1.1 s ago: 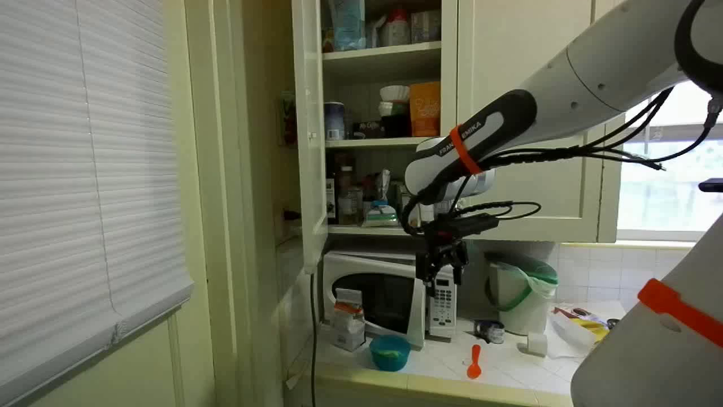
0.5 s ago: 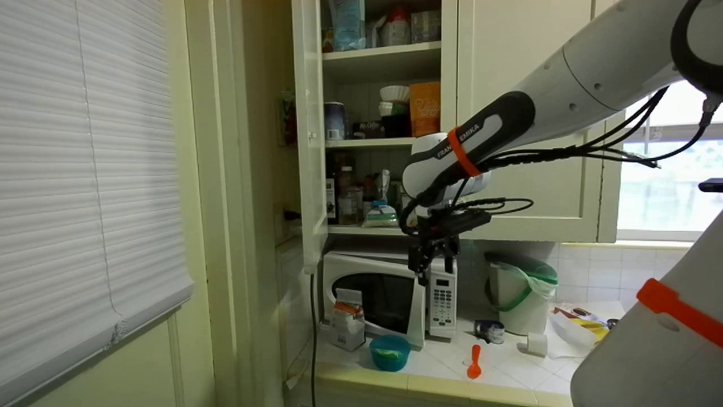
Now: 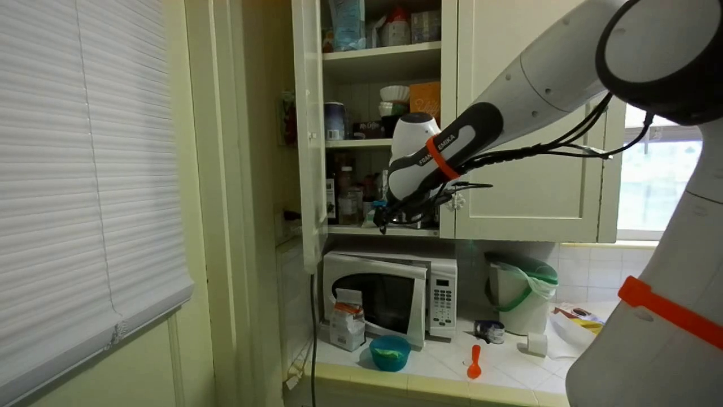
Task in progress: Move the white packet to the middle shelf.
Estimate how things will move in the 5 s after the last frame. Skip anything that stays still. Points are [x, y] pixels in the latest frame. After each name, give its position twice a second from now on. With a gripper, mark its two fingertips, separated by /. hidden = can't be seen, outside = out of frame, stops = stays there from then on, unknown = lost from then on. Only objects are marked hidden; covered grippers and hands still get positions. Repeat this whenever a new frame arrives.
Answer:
white packet with teal label: [381, 214] [381, 214] [381, 214] [381, 214] [381, 214] [381, 214] [381, 214] [380, 213] [377, 212] [371, 196] [367, 173]
gripper: [408, 223]/[385, 234] [404, 197]/[380, 208] [404, 194]/[380, 204] [403, 189]/[378, 194] [400, 186]/[375, 188] [391, 189]/[375, 189] [381, 191]/[380, 191] [378, 191]/[378, 191] [378, 184]/[377, 185] [372, 166]/[371, 166] [369, 140]/[368, 140]

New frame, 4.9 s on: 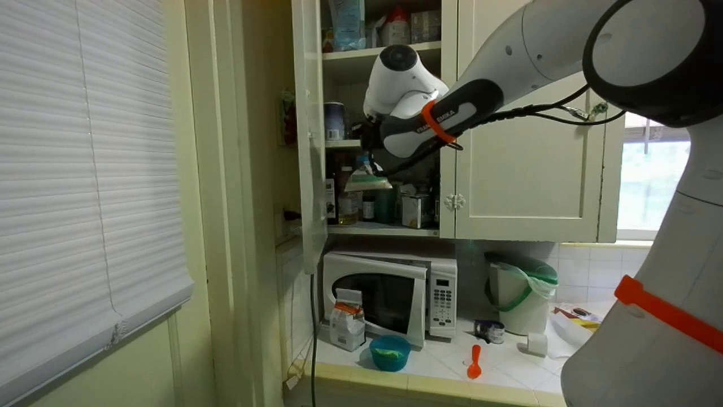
white packet with teal label: [367, 176] [363, 152] [363, 155] [365, 135] [369, 119] [375, 112] [375, 119] [374, 126] stops
gripper: [369, 144]/[369, 144] [367, 118]/[367, 118] [367, 121]/[366, 121] [369, 100]/[368, 100] [371, 83]/[371, 83] [377, 79]/[377, 79] [378, 90]/[377, 90] [380, 96]/[371, 96] [384, 93]/[360, 92] [384, 100]/[358, 100] [395, 112]/[368, 114]

